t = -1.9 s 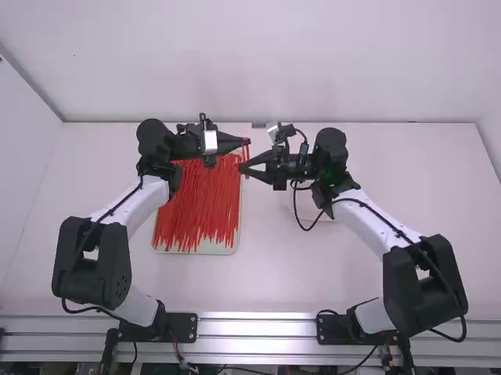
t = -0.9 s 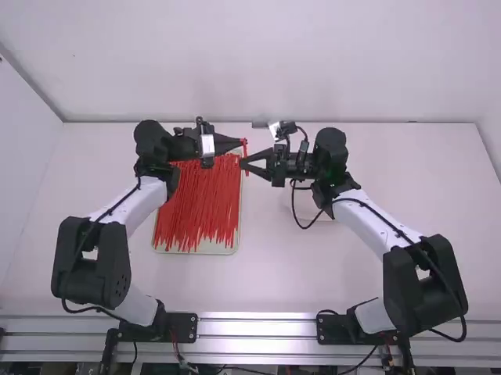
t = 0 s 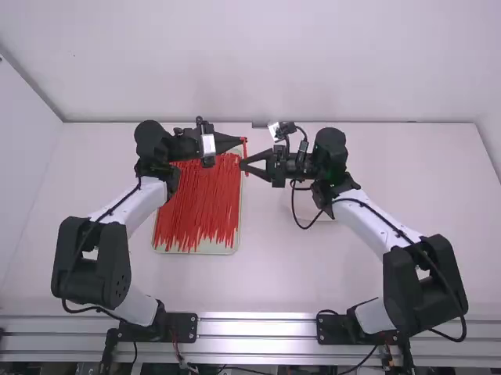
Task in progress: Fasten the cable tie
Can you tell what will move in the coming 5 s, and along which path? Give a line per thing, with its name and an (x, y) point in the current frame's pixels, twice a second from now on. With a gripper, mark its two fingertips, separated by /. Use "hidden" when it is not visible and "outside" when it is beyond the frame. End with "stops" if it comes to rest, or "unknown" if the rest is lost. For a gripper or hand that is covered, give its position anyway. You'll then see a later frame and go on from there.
red cable tie: (245, 158) (245, 158) (245, 158) (245, 158) (246, 159) (246, 160) (249, 160) (251, 159) (254, 167) (256, 173) (257, 173)
robot's left gripper: (247, 139)/(247, 139) (247, 139)/(247, 139) (247, 139)/(247, 139) (247, 140)/(247, 140) (251, 146)/(251, 146) (250, 153)/(250, 153) (253, 155)/(253, 155) (255, 154)/(255, 154) (256, 157)/(256, 157) (260, 166)/(260, 166) (261, 165)/(261, 165)
robot's right gripper: (240, 163)/(240, 163) (240, 164)/(240, 164) (240, 164)/(240, 164) (240, 164)/(240, 164) (239, 160)/(239, 160) (240, 160)/(240, 160) (243, 157)/(243, 157) (248, 154)/(248, 154) (255, 165)/(255, 158) (265, 155)/(266, 148) (257, 158)/(257, 151)

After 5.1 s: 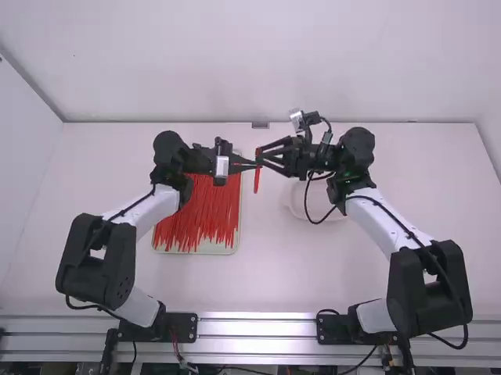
red cable tie: (258, 173) (258, 174) (258, 176) (256, 183) (253, 191) (251, 195) (250, 196) (247, 198) (249, 183) (253, 168) (258, 161)
robot's left gripper: (262, 165)/(262, 165) (263, 166)/(263, 166) (262, 169)/(262, 169) (260, 186)/(260, 186) (254, 213)/(254, 213) (250, 221)/(250, 221) (250, 223)/(250, 223) (250, 220)/(250, 220) (254, 200)/(254, 200) (258, 188)/(258, 188) (261, 189)/(261, 189)
robot's right gripper: (257, 157)/(257, 151) (255, 155)/(255, 155) (255, 155)/(255, 155) (254, 156)/(254, 156) (252, 160)/(252, 160) (252, 164)/(252, 164) (250, 164)/(250, 164) (251, 165)/(249, 150) (285, 161)/(285, 145) (272, 179)/(273, 159) (258, 183)/(257, 165)

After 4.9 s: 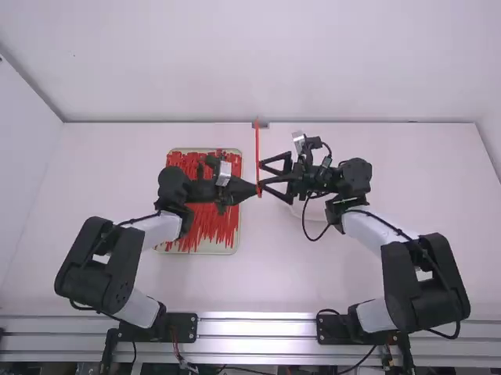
red cable tie: (258, 161) (258, 159) (256, 157) (275, 150) (295, 145) (304, 159) (317, 171) (320, 186) (317, 195) stops
robot's left gripper: (261, 189)/(261, 189) (261, 188)/(261, 188) (261, 186)/(261, 186) (260, 175)/(262, 195) (257, 177)/(264, 199) (252, 174)/(264, 192) (244, 161)/(260, 178) (234, 159)/(251, 176) (234, 166)/(250, 181) (222, 166)/(243, 182) (206, 163)/(227, 175)
robot's right gripper: (260, 182)/(260, 163) (255, 180)/(255, 170) (255, 175)/(255, 175) (260, 174)/(260, 174) (291, 160)/(291, 160) (302, 169)/(302, 169) (313, 182)/(313, 182) (318, 185)/(322, 186) (314, 184)/(331, 188) (313, 183)/(337, 187) (333, 183)/(356, 187)

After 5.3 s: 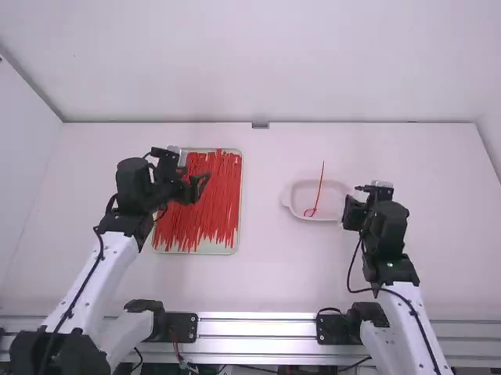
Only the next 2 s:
robot's left gripper: (189, 168)/(209, 175) (174, 200)/(186, 202) (170, 226)/(171, 226) (167, 220)/(167, 220) (163, 214)/(163, 214)
robot's right gripper: (349, 196)/(368, 198) (350, 227)/(356, 227) (357, 219)/(357, 219) (362, 214)/(362, 214) (362, 214)/(362, 214)

